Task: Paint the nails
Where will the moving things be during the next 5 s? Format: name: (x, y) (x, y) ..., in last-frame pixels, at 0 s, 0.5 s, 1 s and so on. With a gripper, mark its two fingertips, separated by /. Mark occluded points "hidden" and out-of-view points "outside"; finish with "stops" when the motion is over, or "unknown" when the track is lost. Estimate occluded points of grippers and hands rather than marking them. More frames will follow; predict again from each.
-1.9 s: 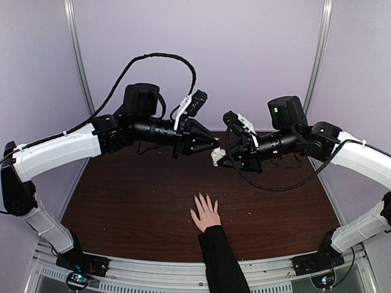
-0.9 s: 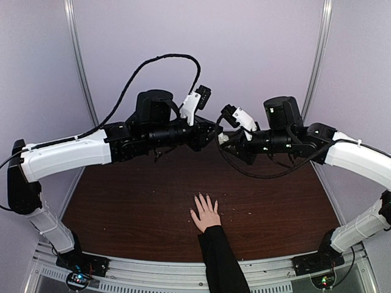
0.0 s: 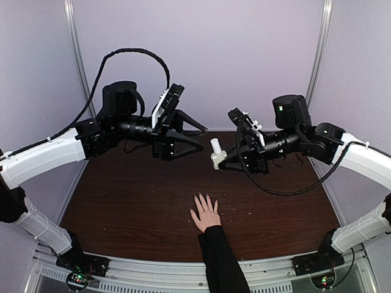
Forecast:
nail polish bottle: (219, 159) (217, 164) (217, 162) (222, 150) (225, 144) (226, 146) (225, 147) (225, 147) (224, 146) (224, 145) (238, 149)
white brush cap: (216, 147) (213, 150) (214, 149) (217, 136) (219, 130) (218, 126) (218, 124) (220, 127) (218, 127) (216, 126) (198, 149)
robot's left gripper: (206, 131)/(203, 147) (217, 146)/(214, 155) (217, 147)/(215, 151) (217, 130)/(218, 133) (221, 127)/(223, 129) (218, 122)/(220, 124) (217, 120)/(219, 122) (220, 123)/(222, 125) (218, 125)/(220, 127) (216, 122)/(218, 124) (197, 142)/(199, 143)
robot's right gripper: (220, 165)/(219, 161) (218, 170)/(216, 165) (218, 169)/(216, 164) (221, 154)/(222, 149) (224, 150)/(227, 145) (225, 154)/(228, 149) (225, 153)/(227, 149) (224, 154)/(226, 149) (223, 152)/(226, 148) (224, 151)/(226, 147) (237, 154)/(240, 150)

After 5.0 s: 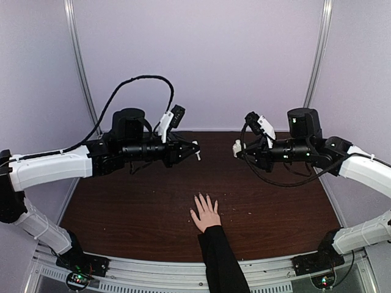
white brush cap: (197, 150) (191, 177) (193, 179) (195, 179) (194, 184) (196, 184) (197, 186) (195, 187) stops
robot's left gripper: (196, 145)/(198, 147) (189, 176)/(191, 177) (191, 177)/(193, 178) (194, 173)/(196, 173) (194, 181)/(196, 181) (195, 181)/(197, 182) (196, 182)/(198, 182) (195, 184)/(197, 185) stops

